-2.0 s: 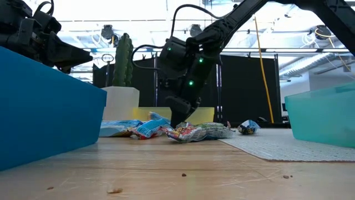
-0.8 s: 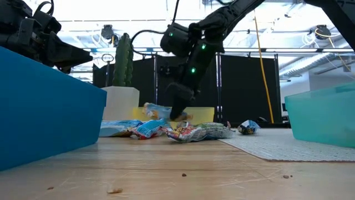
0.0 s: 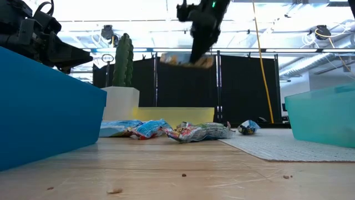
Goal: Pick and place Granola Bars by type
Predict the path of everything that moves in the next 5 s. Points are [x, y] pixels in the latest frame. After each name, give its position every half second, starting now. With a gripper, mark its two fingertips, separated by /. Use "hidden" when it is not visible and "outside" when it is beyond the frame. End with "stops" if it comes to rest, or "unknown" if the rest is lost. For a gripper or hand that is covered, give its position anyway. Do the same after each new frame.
blue and orange granola bar: [187, 60] [237, 32] [275, 1] [331, 13] [344, 46] hidden hidden hidden hidden hidden hidden
right gripper: [191, 61]/[192, 63] [243, 33]/[245, 34] outside outside outside outside outside outside outside outside outside

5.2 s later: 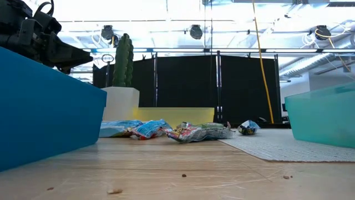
right gripper: outside outside [328, 21]/[331, 22] [306, 18]/[309, 20] [271, 14]/[273, 15] [234, 14]/[238, 16] [216, 32]/[227, 36] [227, 65]/[243, 68] [236, 93]/[257, 96] [238, 105]/[258, 108] [240, 117]/[259, 119]

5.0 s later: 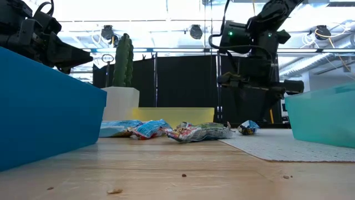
blue and black granola bar: [248, 128] [250, 128] [248, 127] [241, 122] [230, 76] [209, 21] [203, 2] [196, 18] [190, 46] [192, 68] [194, 90]
white textured mat: [290, 144] [290, 144] [289, 144] [283, 143] stops
right gripper: [240, 117]/[259, 119] [241, 126]/[261, 129] [245, 130]/[257, 133] [242, 126]/[247, 128] [229, 80]/[232, 83] [205, 26]/[209, 29] [199, 3]/[202, 4] [192, 18]/[196, 19] [186, 46]/[190, 47] [188, 68]/[192, 68] [191, 89]/[195, 89]

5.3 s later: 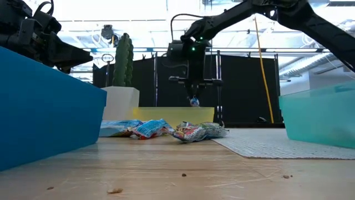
blue and black granola bar: [195, 103] [195, 109] [195, 114] [196, 120] stops
right gripper: [192, 102]/[197, 102] [191, 107]/[199, 107] [190, 113]/[200, 113] [189, 118]/[202, 118] [186, 111]/[202, 111] [183, 84]/[194, 84] [180, 48]/[187, 47] [180, 36]/[188, 35] [181, 24]/[189, 22] [188, 46]/[202, 46] [183, 60]/[199, 62]

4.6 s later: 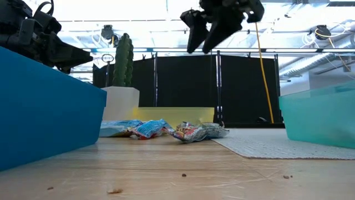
white and red granola bar: [199, 132] [199, 132] [199, 132] [199, 132] [199, 132] [201, 132] [199, 129] [185, 83] [171, 34] [162, 6] hidden
left gripper: [92, 58]/[89, 53] [92, 58]/[89, 53] [92, 58]/[89, 53] [92, 58]/[89, 53] [92, 58]/[89, 53] [92, 58]/[89, 53] [92, 59]/[89, 53] [91, 35]/[87, 27] outside outside outside
right gripper: [190, 52]/[205, 53] [182, 62]/[197, 64] [184, 84]/[202, 86] [189, 113]/[210, 117] [204, 133]/[226, 138] [208, 134]/[220, 138] [205, 131]/[211, 134] [190, 84]/[194, 87] [169, 33]/[172, 35] [155, 3]/[159, 5] outside

